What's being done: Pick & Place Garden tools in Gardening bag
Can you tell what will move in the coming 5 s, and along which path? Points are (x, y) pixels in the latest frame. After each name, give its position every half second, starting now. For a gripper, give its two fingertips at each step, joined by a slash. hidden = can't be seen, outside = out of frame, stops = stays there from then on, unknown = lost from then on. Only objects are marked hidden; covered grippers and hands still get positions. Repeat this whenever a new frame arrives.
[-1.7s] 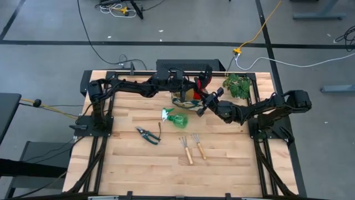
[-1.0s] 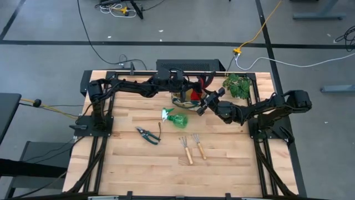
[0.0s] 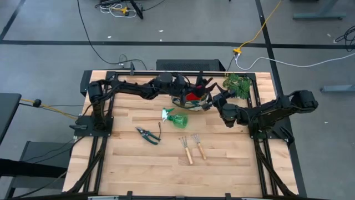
robot's left gripper: (197, 90)/(197, 90) (196, 96)/(196, 96) (193, 99)/(193, 99) (194, 97)/(195, 100) (194, 94)/(195, 99) (195, 93)/(196, 99) (197, 92)/(198, 98) (189, 89)/(190, 95) (166, 89)/(167, 96) (158, 89)/(159, 96) (158, 90)/(160, 96)
robot's right gripper: (208, 89)/(216, 85) (210, 87)/(219, 84) (212, 86)/(221, 83) (211, 86)/(220, 83) (211, 86)/(220, 83) (211, 87)/(219, 83) (210, 87)/(218, 83) (203, 94)/(211, 89) (190, 108)/(195, 100) (187, 116)/(191, 107) (185, 118)/(189, 110)

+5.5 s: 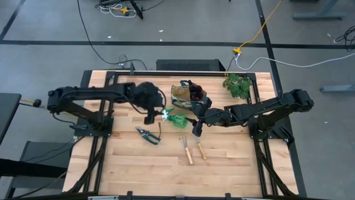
robot's left gripper: (165, 108)/(164, 115) (168, 118)/(166, 124) (170, 118)/(168, 124) (170, 114)/(168, 120) (167, 116)/(166, 122) (171, 115)/(169, 121) (172, 115)/(171, 121) (172, 116)/(171, 121) (172, 117)/(171, 121) (171, 117)/(170, 121) (166, 114)/(165, 119)

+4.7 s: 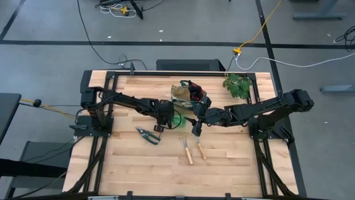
green spray bottle: (173, 118) (170, 113) (169, 102) (167, 90) (167, 85) (167, 82) (169, 81) (176, 82) (179, 84) (178, 87) (177, 90)
robot's left gripper: (168, 117)/(167, 121) (164, 111)/(163, 116) (162, 99)/(160, 103) (160, 83)/(157, 86) (161, 77)/(158, 80) (161, 74)/(157, 77) (163, 75)/(160, 78) (169, 76)/(165, 78) (172, 77)/(168, 79) (172, 80)/(167, 82) (171, 83)/(167, 85)

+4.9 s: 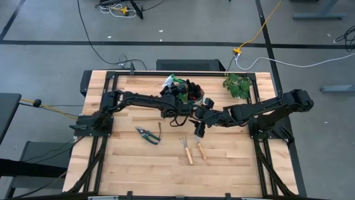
robot's left gripper: (172, 82)/(167, 84) (173, 82)/(166, 85) (173, 83)/(167, 86) (173, 82)/(166, 86) (168, 79)/(162, 83) (155, 79)/(156, 88) (149, 100)/(149, 110) (146, 114)/(145, 124) (142, 126)/(140, 135) (139, 128)/(137, 137) (137, 125)/(135, 133)

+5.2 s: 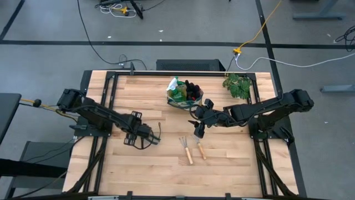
teal pruning shears: (148, 136) (148, 136) (148, 136) (152, 133) (153, 130) (155, 127) (161, 122) (168, 117) (169, 116) (171, 115) (171, 114)
robot's left gripper: (137, 125)/(135, 133) (139, 125)/(137, 131) (140, 125)/(139, 130) (141, 127)/(140, 129) (140, 128)/(140, 128) (142, 126)/(142, 126) (149, 121)/(149, 121) (159, 114)/(159, 114) (161, 113)/(161, 113) (165, 112)/(165, 112) (165, 111)/(165, 111)
robot's right gripper: (188, 121)/(192, 112) (188, 121)/(191, 112) (188, 121)/(191, 112) (188, 121)/(191, 112) (188, 121)/(191, 112) (187, 121)/(191, 112) (185, 123)/(188, 114) (182, 122)/(184, 113) (178, 117)/(180, 107) (176, 118)/(179, 108) (172, 117)/(174, 107)

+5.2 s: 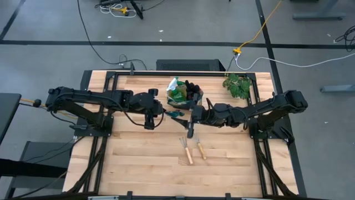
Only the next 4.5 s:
teal pruning shears: (171, 113) (171, 112) (171, 112) (175, 110) (179, 106) (180, 97) (184, 90) (184, 89) (184, 91) (184, 93)
robot's left gripper: (165, 111)/(165, 111) (165, 111)/(165, 111) (165, 111)/(165, 112) (164, 105)/(164, 107) (160, 102)/(160, 104) stops
robot's right gripper: (172, 117)/(174, 106) (172, 112)/(173, 110) (172, 112)/(173, 110) (174, 110)/(174, 108) (178, 104)/(179, 102) (179, 93)/(180, 91) (182, 85)/(183, 84) (183, 84)/(184, 83) (183, 85)/(184, 84) (181, 87)/(182, 86)

